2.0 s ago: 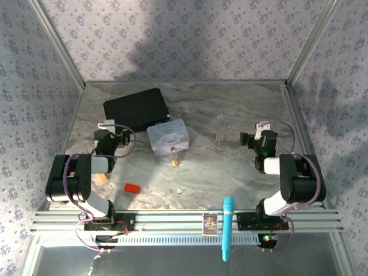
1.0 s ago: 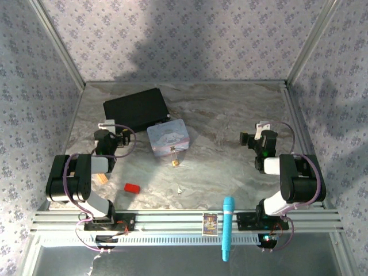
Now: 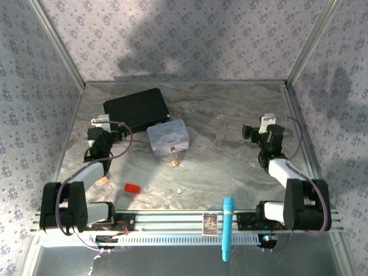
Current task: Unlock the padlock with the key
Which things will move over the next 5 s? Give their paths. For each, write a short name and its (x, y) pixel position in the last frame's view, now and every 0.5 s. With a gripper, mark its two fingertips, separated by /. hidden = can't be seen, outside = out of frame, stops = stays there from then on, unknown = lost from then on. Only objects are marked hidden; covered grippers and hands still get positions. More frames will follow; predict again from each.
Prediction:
small silver key: (179, 190) (179, 190) (179, 190) hidden hidden hidden hidden (187, 185) (185, 181) (186, 177) (188, 175)
robot's left gripper: (100, 126)/(120, 124) (115, 136)/(130, 127) (146, 157)/(162, 153) (154, 171)/(170, 167) (152, 172)/(168, 168) (151, 172)/(167, 167) (154, 173)/(167, 167) (167, 172)/(176, 165) (181, 171)/(187, 165) (190, 171)/(192, 169) (191, 171)/(191, 171)
robot's right gripper: (248, 125)/(268, 126) (235, 127)/(253, 130) (196, 167)/(213, 164) (182, 191)/(192, 187) (176, 193)/(184, 190) (180, 193)/(183, 191) (184, 190)/(185, 190) (189, 185)/(189, 185) (188, 182)/(188, 182) (190, 178)/(190, 178) (191, 176)/(191, 176)

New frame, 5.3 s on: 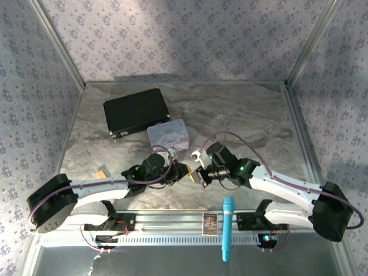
small silver key: (189, 174) (190, 176) (191, 178) (182, 174) (180, 172) (179, 171) (177, 171) (175, 171) (174, 170) (174, 170) (172, 163)
robot's left gripper: (190, 170)/(190, 170) (186, 171)/(188, 169) (183, 177)/(190, 167) (185, 178)/(187, 161) (181, 175)/(181, 164) (179, 175)/(179, 158) (181, 171)/(181, 156) (181, 173)/(181, 157) (179, 170)/(179, 159) (176, 166)/(176, 162) (175, 165)/(175, 165)
robot's right gripper: (192, 176)/(192, 176) (192, 175)/(192, 175) (194, 178)/(194, 178) (183, 174)/(183, 174) (179, 172)/(179, 172) (181, 172)/(181, 172) (178, 174)/(178, 174) (175, 174)/(176, 174) (174, 173)/(174, 173) (176, 173)/(176, 173) (178, 173)/(178, 173)

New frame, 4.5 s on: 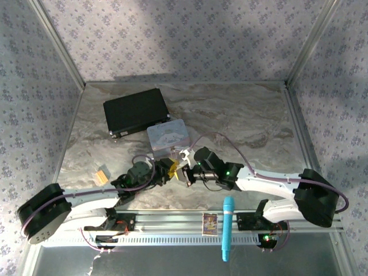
small silver key: (174, 170) (172, 163) (171, 156) (171, 148) (169, 149) (171, 151) (176, 154) (181, 157) (189, 159) stops
robot's left gripper: (176, 166)/(176, 162) (175, 165)/(175, 165) (168, 155)/(168, 155) (169, 148)/(169, 148) (170, 146)/(170, 146) (170, 147)/(170, 147) (174, 151)/(174, 151) (168, 155)/(174, 147) (166, 158)/(178, 154) (170, 159)/(178, 156) (175, 157)/(177, 157)
robot's right gripper: (176, 173)/(176, 173) (178, 173)/(178, 173) (179, 161)/(188, 157) (172, 157)/(175, 155) (168, 155)/(169, 154) (171, 156)/(171, 156) (177, 157)/(177, 157) (184, 157)/(184, 157) (195, 159)/(195, 159) (197, 160)/(197, 160) (196, 163)/(196, 163)

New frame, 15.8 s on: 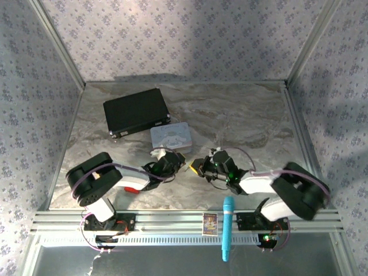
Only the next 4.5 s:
small silver key: (187, 168) (189, 162) (190, 156) (181, 152) (179, 151) (178, 153) (179, 153) stops
robot's left gripper: (181, 159)/(182, 157) (181, 162)/(184, 159) (174, 165)/(178, 159) (179, 156)/(180, 152) (177, 152)/(177, 152) (170, 139)/(170, 139) (178, 156)/(178, 156) (180, 153)/(180, 153) stops
robot's right gripper: (190, 165)/(190, 165) (200, 160)/(200, 160) (196, 156)/(196, 156) (183, 150)/(183, 150) (181, 148)/(181, 148) (198, 137)/(206, 137) (182, 156)/(185, 151) (181, 154)/(181, 152) stops

